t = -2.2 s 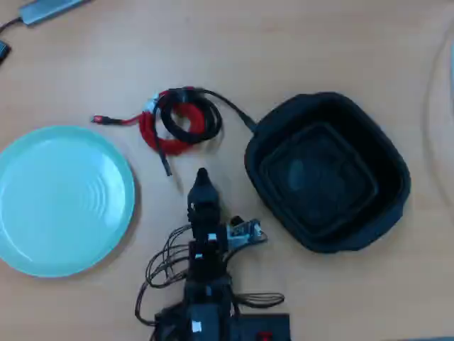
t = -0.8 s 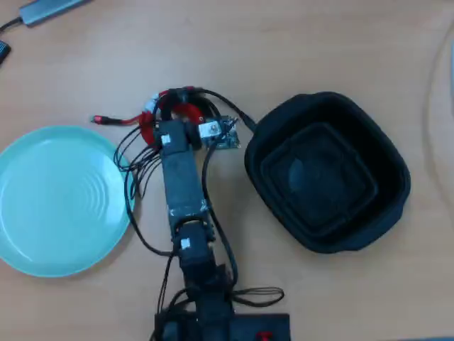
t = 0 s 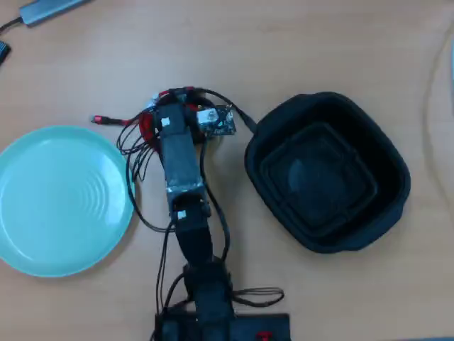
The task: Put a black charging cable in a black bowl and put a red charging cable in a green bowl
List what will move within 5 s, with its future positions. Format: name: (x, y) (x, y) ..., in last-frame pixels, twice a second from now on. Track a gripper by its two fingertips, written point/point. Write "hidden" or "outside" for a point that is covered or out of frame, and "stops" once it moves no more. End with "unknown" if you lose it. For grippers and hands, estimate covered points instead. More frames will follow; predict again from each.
black charging cable: (193, 119) (193, 119) (192, 129) (189, 129) (192, 130) (194, 131) (236, 140) (277, 150) (318, 159) (314, 163) (314, 168)
red charging cable: (166, 124) (166, 124) (166, 136) (162, 141) stops
gripper: (183, 133)/(182, 158) (183, 134)/(182, 159) (182, 153)/(181, 158) (179, 151)/(179, 154) (173, 148)/(173, 150) (186, 154)/(186, 156) (223, 153)/(223, 155) (279, 153)/(278, 154) (309, 155)/(304, 161) (311, 124)/(290, 157) (184, 106)/(190, 137)

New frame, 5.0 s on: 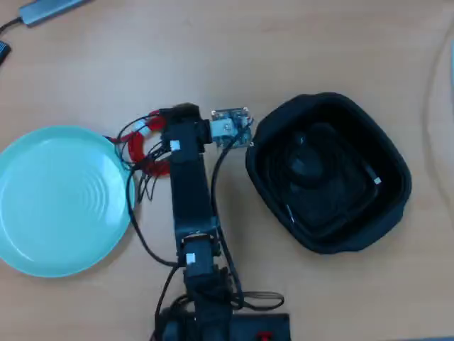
red charging cable: (159, 141) (159, 141) (159, 143) (166, 143) (151, 158) (118, 184) (88, 194) (73, 187) stops
gripper: (184, 106)/(190, 137) (167, 136)/(173, 161) (169, 154)/(173, 178) (173, 177)/(173, 178) (150, 145)/(150, 146) (105, 173)/(105, 173) (71, 181)/(77, 188) (64, 163)/(83, 191) (153, 146)/(159, 176) (209, 153)/(209, 183) (212, 195)/(209, 226)

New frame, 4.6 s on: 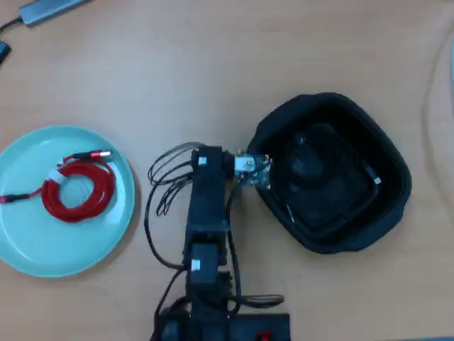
red charging cable: (75, 188) (75, 188) (114, 164) (153, 141) (176, 127) (176, 127) (176, 127) (176, 127) (176, 127) (173, 132) (171, 127)
gripper: (213, 162)/(212, 192) (212, 194)/(209, 226) (210, 188)/(207, 219) (210, 189)/(207, 220) (210, 189)/(207, 220) (201, 181)/(201, 212) (189, 143)/(189, 177) (170, 108)/(173, 142) (168, 131)/(169, 160) (171, 161)/(171, 166) (167, 149)/(167, 151)

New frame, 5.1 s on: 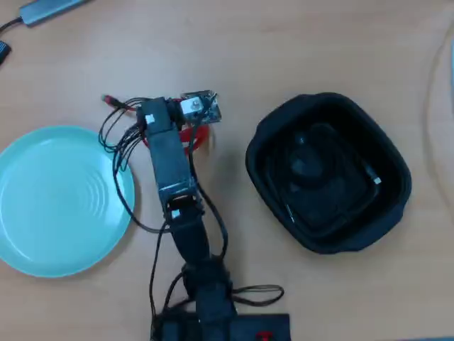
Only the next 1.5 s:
red charging cable: (170, 126) (130, 144) (94, 185) (82, 201)
gripper: (165, 140)/(165, 140) (140, 137)/(140, 137) (85, 173)/(85, 173) (67, 191)/(72, 200)

